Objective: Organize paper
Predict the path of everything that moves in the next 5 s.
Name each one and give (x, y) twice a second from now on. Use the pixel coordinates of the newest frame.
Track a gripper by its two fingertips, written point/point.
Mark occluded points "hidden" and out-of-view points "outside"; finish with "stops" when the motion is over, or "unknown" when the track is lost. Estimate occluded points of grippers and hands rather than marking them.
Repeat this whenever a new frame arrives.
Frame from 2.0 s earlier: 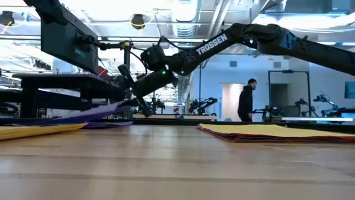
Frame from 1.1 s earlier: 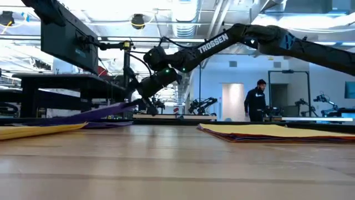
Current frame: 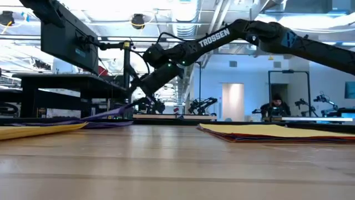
left gripper: (64, 27)/(61, 27) (60, 29)/(57, 29) (59, 30)/(57, 29) (58, 30)/(56, 30) (58, 31)/(55, 30) (57, 31)/(54, 31) (57, 31)/(54, 31) (72, 35)/(69, 34) (108, 44)/(105, 44) (144, 54)/(141, 53) (153, 71)/(150, 70)
right gripper: (124, 100)/(124, 108) (128, 94)/(131, 101) (134, 98)/(138, 103) (127, 115)/(131, 117) (117, 127)/(120, 128) (113, 127)/(116, 128) (120, 120)/(123, 121) (141, 97)/(144, 98) (179, 65)/(182, 66) (217, 33)/(220, 34) (235, 58)/(239, 59)

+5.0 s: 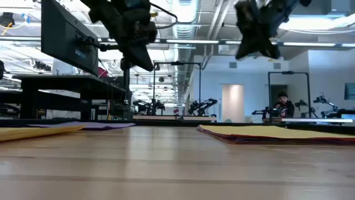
yellow paper sheet: (275, 131) (275, 131) (275, 131) (275, 131) (275, 131) (279, 130) (287, 125) (289, 120) (292, 122) (293, 123) (294, 123)
red paper sheet: (275, 133) (275, 133) (275, 133) (275, 133) (275, 133) (276, 134) (280, 134) (283, 132) (281, 133) (280, 136) (277, 136)
left gripper: (153, 71)/(150, 70) (176, 97)/(174, 97) (188, 104)/(185, 104) (199, 112)/(197, 111) (211, 119)/(208, 118) (216, 132)/(213, 132) stops
right gripper: (235, 58)/(239, 59) (271, 110)/(277, 110) (281, 116)/(289, 116) (290, 122)/(300, 122) (300, 128)/(312, 128) (292, 127)/(302, 127) (280, 117)/(284, 116) (276, 113)/(281, 111) (294, 105)/(301, 105) (296, 101)/(310, 104) (294, 106)/(306, 106)

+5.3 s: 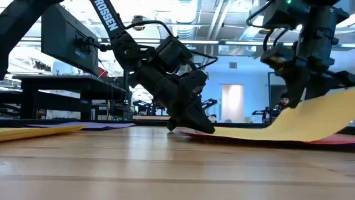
yellow paper sheet: (295, 123) (291, 127) (294, 126) (283, 117) (271, 106) (153, 78) (47, 53) (5, 56) (14, 100) (12, 99) (14, 108)
red paper sheet: (275, 136) (275, 137) (274, 136) (272, 135) (270, 134) stops
left gripper: (214, 133)/(211, 133) (214, 133)/(211, 133) (214, 133)/(211, 133) (194, 102)/(191, 102) (161, 67)/(158, 67) outside outside outside outside outside outside
right gripper: (292, 108)/(303, 108) (269, 129)/(275, 126) (295, 121)/(298, 118) (279, 104)/(282, 101) (256, 81)/(260, 79) (140, 36)/(144, 35) (38, 3)/(41, 4) (0, 25)/(1, 30) (2, 68)/(3, 77) (4, 67)/(5, 79) (9, 68)/(24, 87)

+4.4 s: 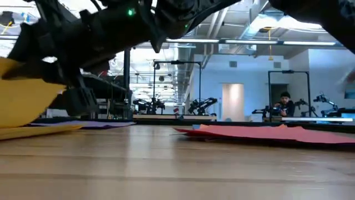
yellow paper sheet: (12, 97) (13, 106) (14, 108) (18, 126) (19, 131) stops
red paper sheet: (267, 133) (267, 133) (267, 133) (267, 133) (267, 133) (267, 133) (265, 134) (261, 135) (252, 136) (217, 140) (179, 142)
blue paper sheet: (267, 135) (267, 135) (267, 135) (267, 135) (267, 135) (267, 135) (267, 135) (266, 135) (264, 136) (256, 137) (240, 138)
orange paper sheet: (271, 136) (271, 136) (271, 136) (271, 136) (271, 136) (271, 136) (271, 136) (271, 136) (270, 136) (267, 137) (262, 137)
left gripper: outside outside outside outside (95, 10)/(92, 11) (150, 44)/(148, 44) (186, 78)/(183, 78) (199, 106)/(196, 106) (209, 129)/(206, 129) (210, 128)/(207, 128) (211, 122)/(208, 122)
right gripper: (3, 67)/(2, 78) (8, 67)/(20, 85) (10, 68)/(26, 86) (32, 84)/(59, 94) (165, 55)/(179, 59) (258, 82)/(265, 84) (286, 107)/(292, 108) (283, 118)/(290, 119) (281, 128)/(288, 129) (274, 130)/(279, 132) (260, 128)/(264, 130)

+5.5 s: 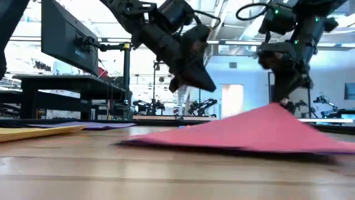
red paper sheet: (258, 131) (290, 131) (291, 132) (293, 132) (297, 132) (297, 130) (295, 130) (293, 128) (296, 128) (300, 129) (290, 127)
left gripper: (215, 91)/(212, 91) (210, 91)/(207, 91) (211, 107)/(208, 107) (210, 121)/(208, 121) (209, 133)/(206, 133) stops
right gripper: (273, 103)/(277, 103) (280, 99)/(283, 98) (268, 116)/(273, 117) (269, 125)/(273, 125) (277, 128)/(281, 128) (273, 126)/(277, 126) (272, 125)/(277, 125) (273, 126)/(280, 126) (277, 125)/(283, 125) (277, 127)/(282, 128) (273, 126)/(280, 127)

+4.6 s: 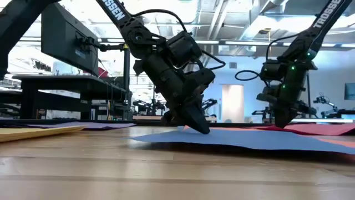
red paper sheet: (300, 129) (288, 127) (289, 127) (298, 128) (297, 129) (294, 129) stops
blue paper sheet: (247, 139) (247, 139) (248, 140) (248, 140) (248, 140) (245, 140) (244, 140) (193, 142) (139, 140) (131, 138) (125, 135)
orange paper sheet: (263, 138) (263, 138) (263, 138) (263, 138) (263, 138) (261, 138) (261, 138) (236, 138) (193, 137) (181, 137) (172, 136)
left gripper: (209, 133)/(206, 133) (209, 133)/(206, 133) (210, 133)/(207, 133) (210, 133)/(207, 133) (210, 133)/(207, 133) (206, 133)/(203, 133) (206, 134)/(203, 134) (176, 134)/(174, 134) (169, 118)/(166, 118) (165, 128)/(161, 127) (161, 135)/(158, 135)
right gripper: (277, 127)/(282, 128) (273, 126)/(279, 126) (273, 126)/(279, 126) (278, 128)/(283, 128) (277, 128)/(281, 128) (271, 121)/(275, 121) (259, 100)/(262, 101) (256, 104)/(261, 106) (234, 94)/(242, 104) (217, 107)/(231, 118) (201, 116)/(217, 127)

